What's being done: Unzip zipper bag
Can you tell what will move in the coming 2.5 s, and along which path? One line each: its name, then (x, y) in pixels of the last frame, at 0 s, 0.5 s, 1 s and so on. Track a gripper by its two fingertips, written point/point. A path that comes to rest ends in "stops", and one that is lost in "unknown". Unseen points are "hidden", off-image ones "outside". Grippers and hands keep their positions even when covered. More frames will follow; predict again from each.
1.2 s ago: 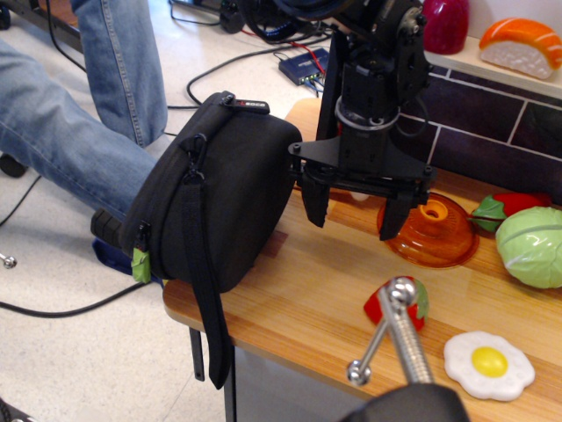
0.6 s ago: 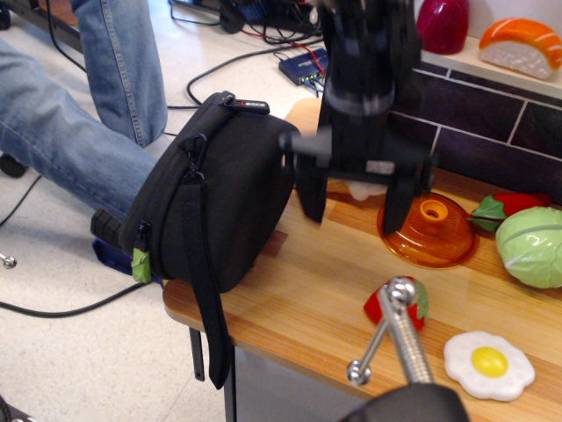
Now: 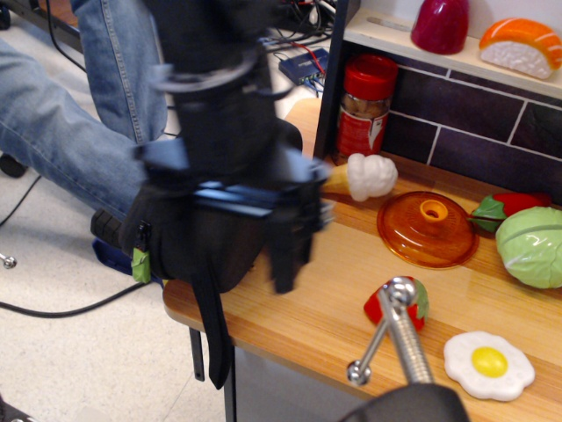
black robot gripper: (182, 269)/(284, 291) (70, 277)/(142, 302) (82, 283)/(147, 309) (106, 283)/(155, 304) (123, 269)/(153, 281) (136, 256)/(150, 261)

